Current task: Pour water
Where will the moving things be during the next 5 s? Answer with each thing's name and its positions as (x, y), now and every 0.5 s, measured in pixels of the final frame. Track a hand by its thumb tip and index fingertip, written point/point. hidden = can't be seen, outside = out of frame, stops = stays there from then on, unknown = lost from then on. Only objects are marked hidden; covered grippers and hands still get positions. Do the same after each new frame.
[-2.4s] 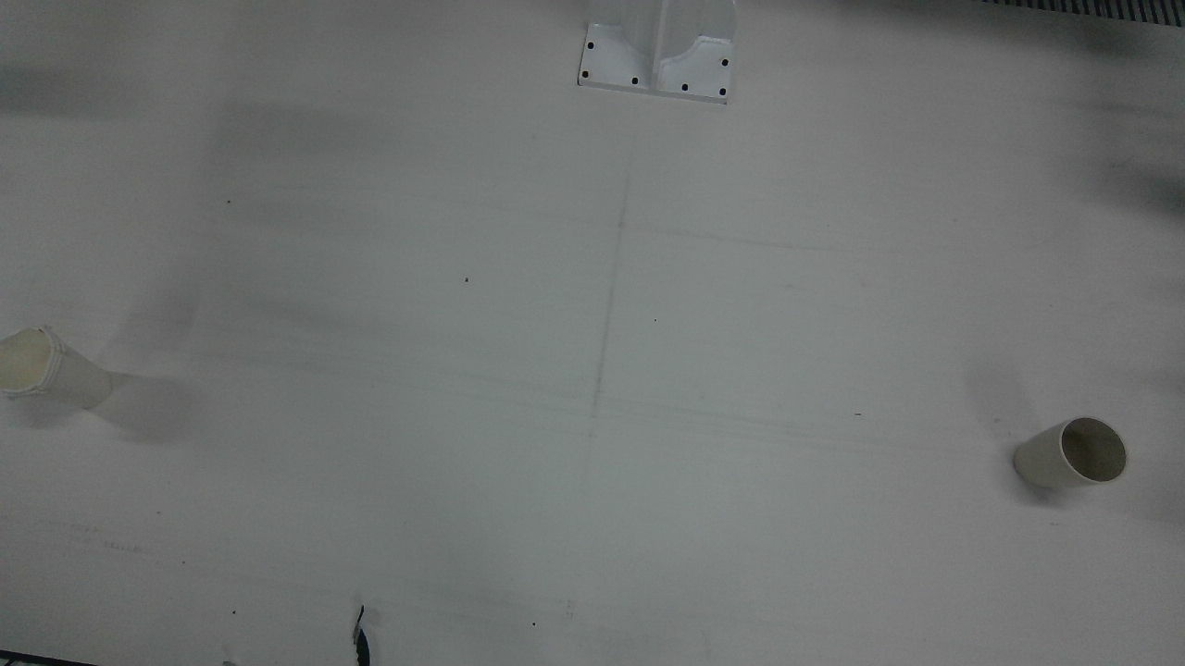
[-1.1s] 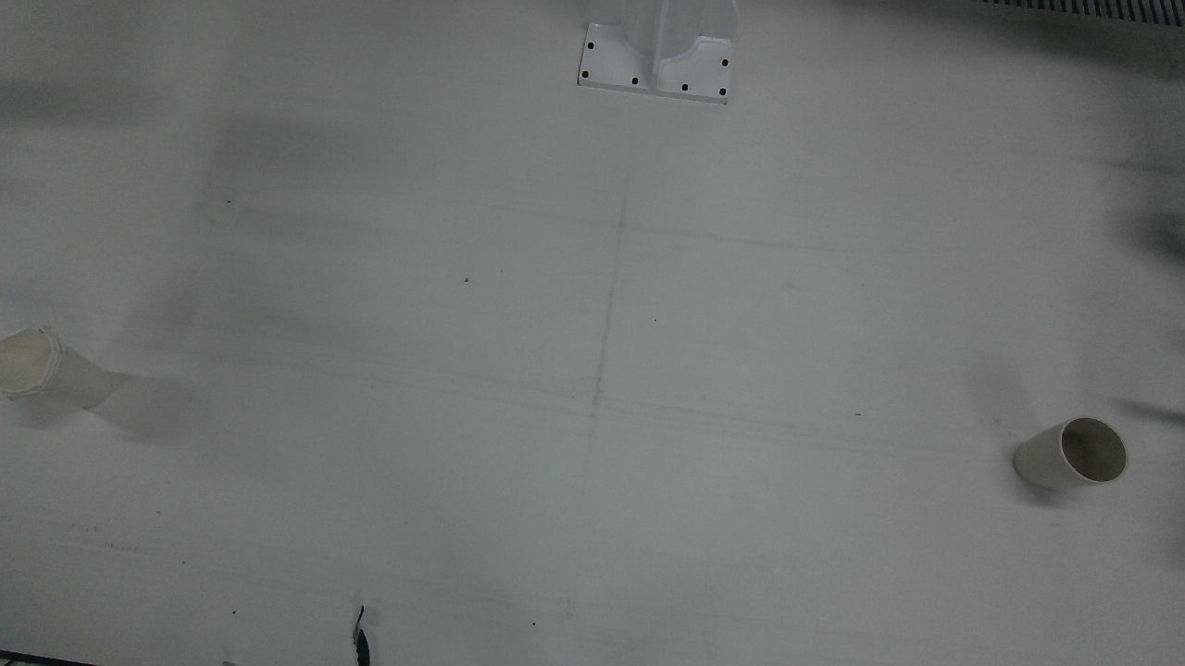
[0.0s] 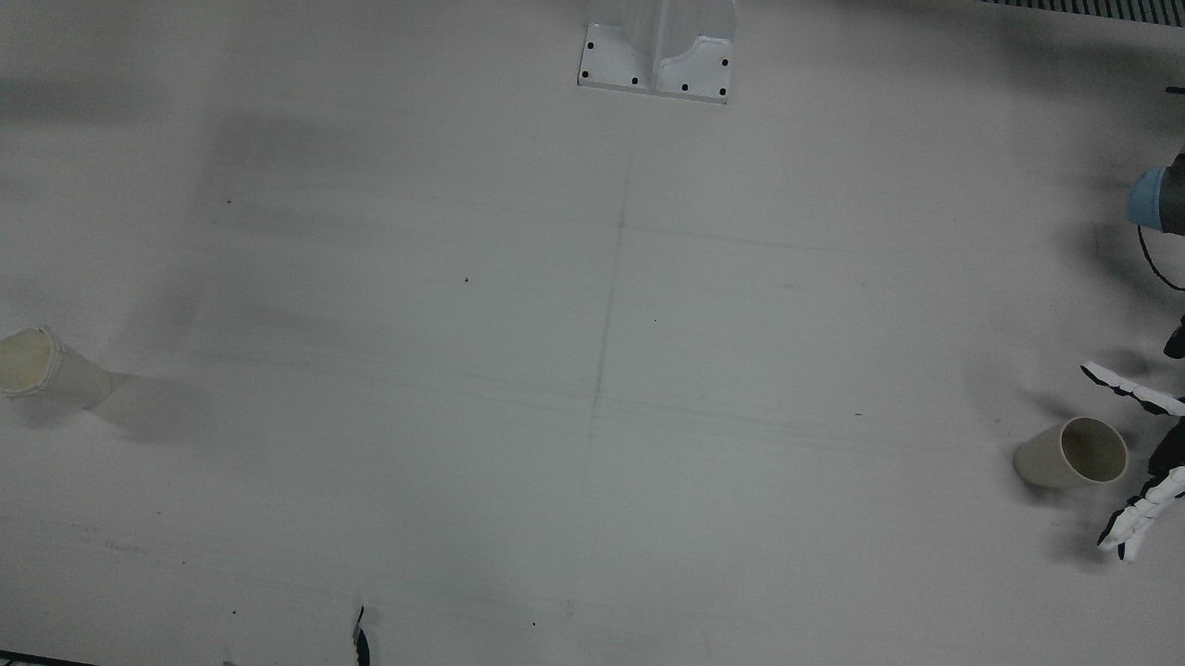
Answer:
beige rigid cup: (1070, 453) (1068, 449) (1066, 444) (1051, 433) (1025, 414) (1000, 396) (1004, 396) (1008, 396) (1007, 395) (994, 392) (935, 379)
white disposable cup: (48, 368) (48, 368) (48, 368) (48, 368) (48, 368) (48, 368) (49, 368) (50, 368) (51, 367) (54, 365) (46, 342)
left robot hand: outside outside outside outside outside outside outside outside (83, 334)/(46, 416) (87, 338)/(71, 398) (80, 316)/(74, 359)
right robot hand: (1083, 366)/(1102, 546) (1055, 377)/(1081, 514) (1027, 389)/(1060, 482) (998, 389)/(1036, 459) (970, 380)/(1009, 446) (942, 370)/(983, 433) (945, 370)/(987, 432) (948, 370)/(991, 432) (947, 369)/(990, 430) (937, 366)/(977, 426) (883, 353)/(914, 412)

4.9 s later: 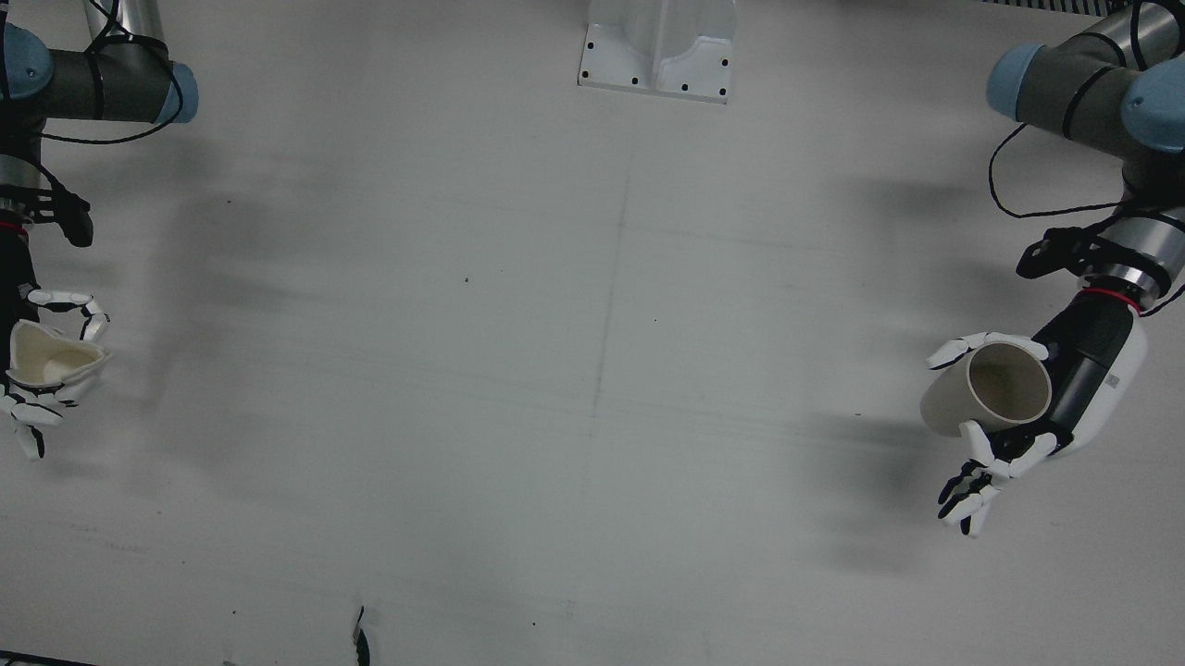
beige rigid cup: (985, 390) (797, 348) (640, 304) (527, 258) (515, 251) (524, 253) (665, 312) (823, 366) (957, 394) (1091, 422) (1158, 437)
white disposable cup: (56, 363) (21, 283) (90, 235) (307, 230) (367, 231) (394, 233) (175, 192) (15, 163) hidden hidden hidden
left robot hand: (91, 340)/(89, 385) (51, 248)/(33, 287) (125, 181)/(120, 217) (360, 148)/(410, 186) (421, 163)/(478, 210) (446, 187)/(501, 244) (230, 143)/(219, 202) (72, 107)/(15, 166) outside outside outside
right robot hand: (930, 364)/(966, 424) (754, 321)/(769, 379) (616, 273)/(607, 333) (531, 218)/(493, 284) (526, 208)/(479, 277) (537, 207)/(484, 279) (645, 274)/(630, 341) (778, 336)/(796, 398) (911, 369)/(942, 427) (1045, 401)/(1087, 457) (1119, 411)/(1156, 470)

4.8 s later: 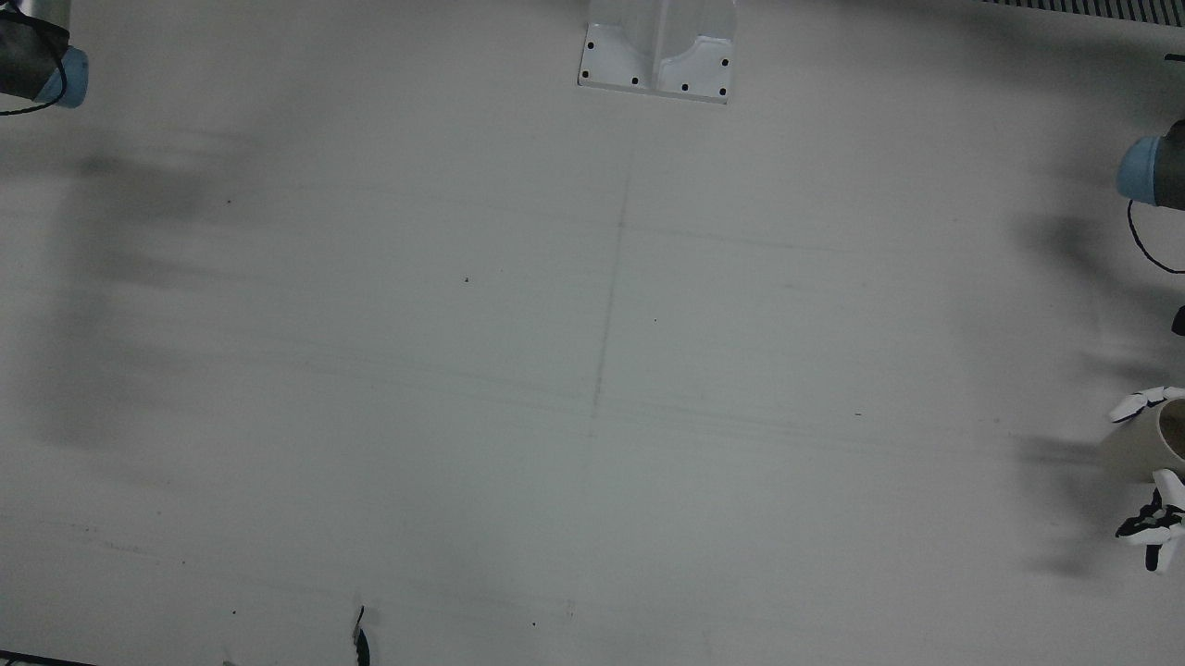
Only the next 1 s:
right robot hand: (1113, 418)/(1161, 472) (1126, 403)/(1151, 468) (1139, 389)/(1141, 465)

